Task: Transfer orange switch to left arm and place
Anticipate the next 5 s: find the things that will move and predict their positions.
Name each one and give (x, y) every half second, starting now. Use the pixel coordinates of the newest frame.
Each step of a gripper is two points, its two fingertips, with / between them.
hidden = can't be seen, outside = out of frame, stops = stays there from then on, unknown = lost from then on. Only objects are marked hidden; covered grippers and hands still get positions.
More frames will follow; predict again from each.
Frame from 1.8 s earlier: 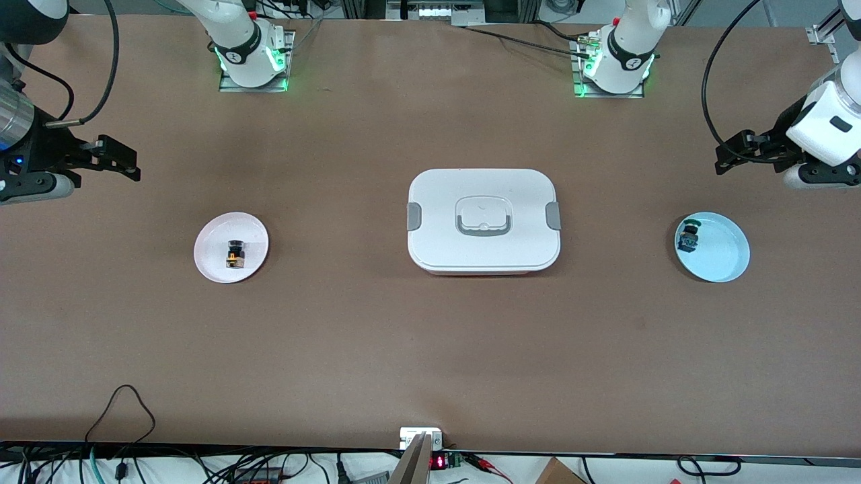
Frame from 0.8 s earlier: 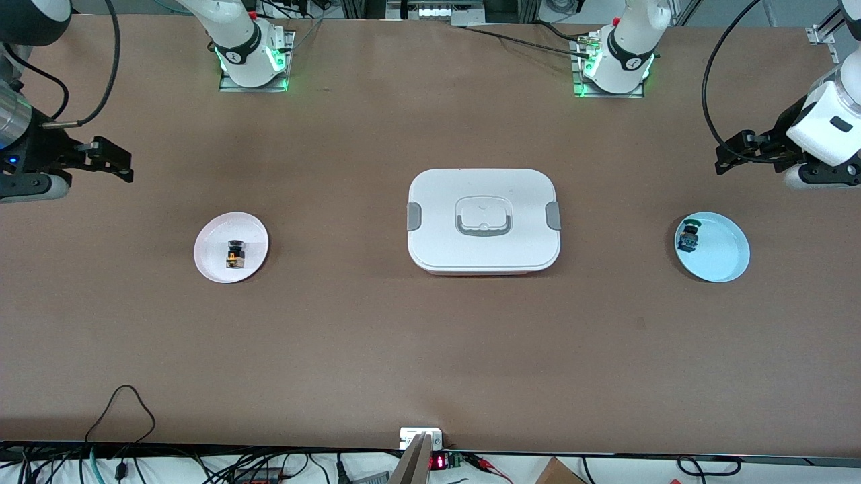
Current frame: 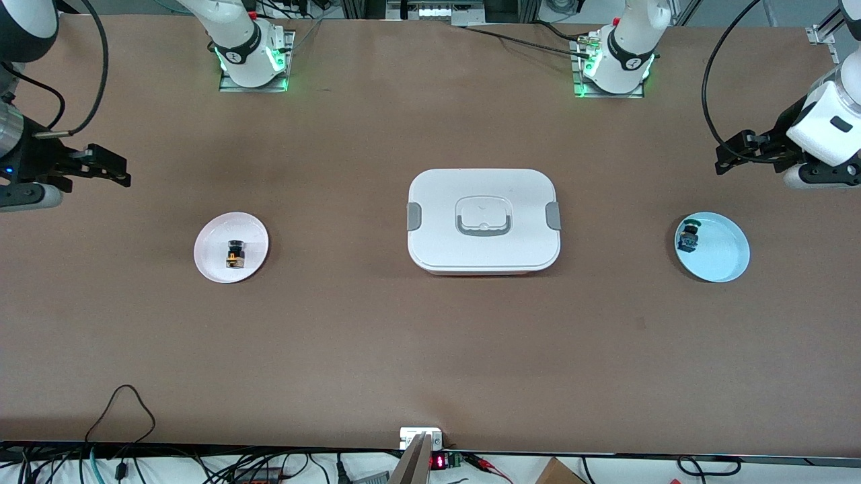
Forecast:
orange and black switch: (235, 254) (235, 254) (235, 254) (235, 254) (235, 254) (235, 254) (235, 254) (235, 254) (233, 251) (213, 220) (227, 195)
robot's right gripper: (74, 187)/(127, 181) (105, 207)/(146, 177) (173, 247)/(194, 210) (205, 263)/(216, 227) (215, 265)/(224, 231) (221, 269)/(229, 235) (226, 271)/(233, 238) (229, 268)/(236, 240) (228, 264)/(233, 239) (215, 230)/(217, 199) (211, 198)/(212, 164)

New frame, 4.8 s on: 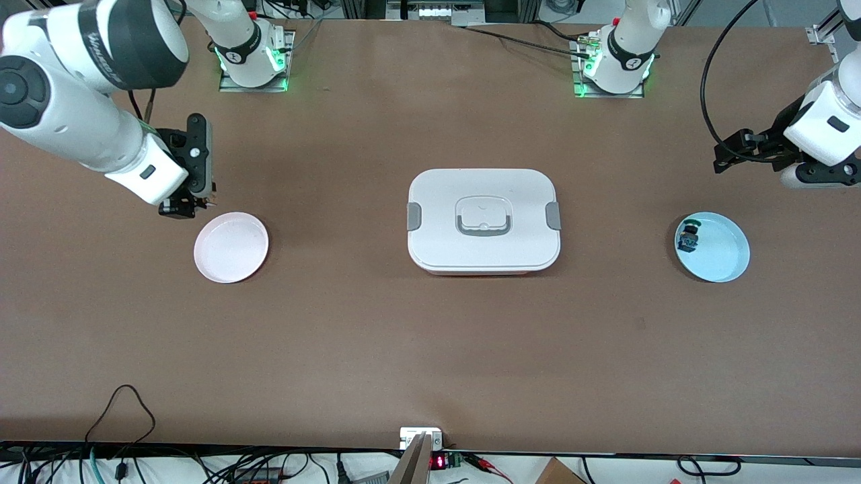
orange and black switch: (199, 198) (279, 189) (358, 180) (430, 174) (469, 172) (481, 172) (482, 172) (486, 171) (531, 174) hidden hidden
robot's left gripper: (717, 168)/(770, 167) (691, 148)/(741, 149) (622, 110)/(657, 121) (566, 138)/(581, 147) (513, 159)/(517, 181) (481, 162)/(479, 182) (471, 168)/(471, 176) (475, 168)/(474, 176) (517, 167)/(520, 177) (600, 180)/(608, 192) (683, 204)/(689, 217)
robot's right gripper: (201, 206)/(202, 172) (261, 191)/(260, 156) (352, 189)/(346, 153) (434, 195)/(432, 157) (478, 188)/(480, 149) (483, 192)/(485, 153) (483, 192)/(486, 152) (473, 203)/(479, 151) (414, 209)/(415, 151) (296, 179)/(286, 124) (217, 163)/(208, 107)

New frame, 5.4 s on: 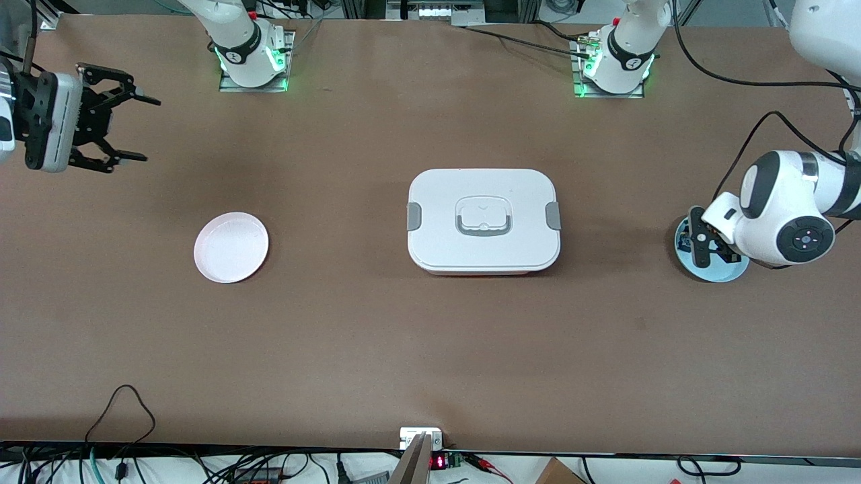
robot's left gripper: (711, 221)/(713, 235) (722, 236)/(723, 248) (719, 245)/(719, 257) (721, 241)/(722, 263) (727, 219)/(732, 255) (707, 197)/(733, 226) (699, 194)/(738, 216) (726, 205)/(778, 210) (727, 188)/(781, 189) (722, 186)/(776, 187) (721, 184)/(774, 185)
robot's right gripper: (148, 156)/(160, 106) (109, 144)/(154, 114) (96, 142)/(149, 126) (116, 148)/(168, 136) (109, 163)/(162, 151) (103, 180)/(157, 168) (97, 181)/(151, 171) (93, 182)/(147, 171) stops

